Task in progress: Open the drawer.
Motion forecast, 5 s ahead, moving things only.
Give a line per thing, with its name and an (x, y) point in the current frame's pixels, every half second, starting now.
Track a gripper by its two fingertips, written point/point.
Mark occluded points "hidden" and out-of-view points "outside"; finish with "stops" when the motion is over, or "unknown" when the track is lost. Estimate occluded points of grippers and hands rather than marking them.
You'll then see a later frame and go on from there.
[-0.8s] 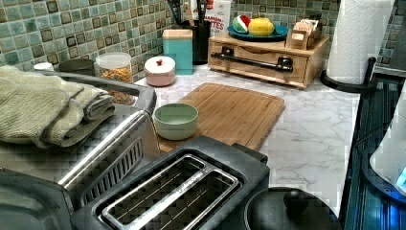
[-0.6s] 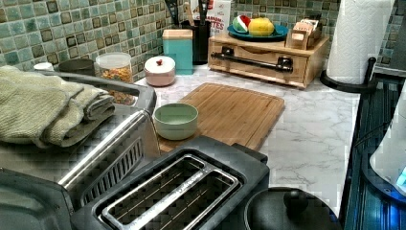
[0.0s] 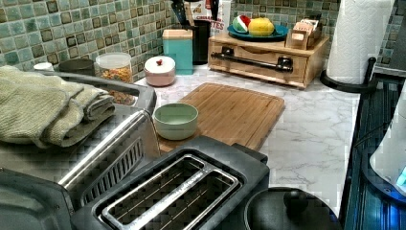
robot gripper: (185, 27)/(214, 20) (194, 33)/(213, 25) (214, 54)/(230, 40) (232, 59)/(248, 47) (233, 64)/(247, 53) (231, 69)/(244, 59) (230, 71)/(244, 62) (231, 77)/(246, 68) (232, 80)/(246, 71) (229, 80)/(245, 71) (222, 80)/(241, 73)

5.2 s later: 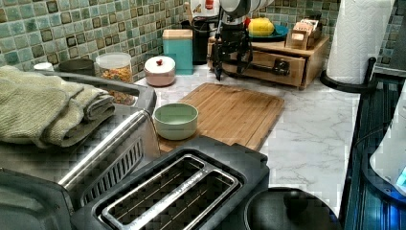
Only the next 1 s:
wooden drawer with black handle: (255, 65) (245, 76) (242, 80)
robot gripper: (218, 81)/(239, 74) (196, 101)/(216, 90) (192, 107)/(211, 94)

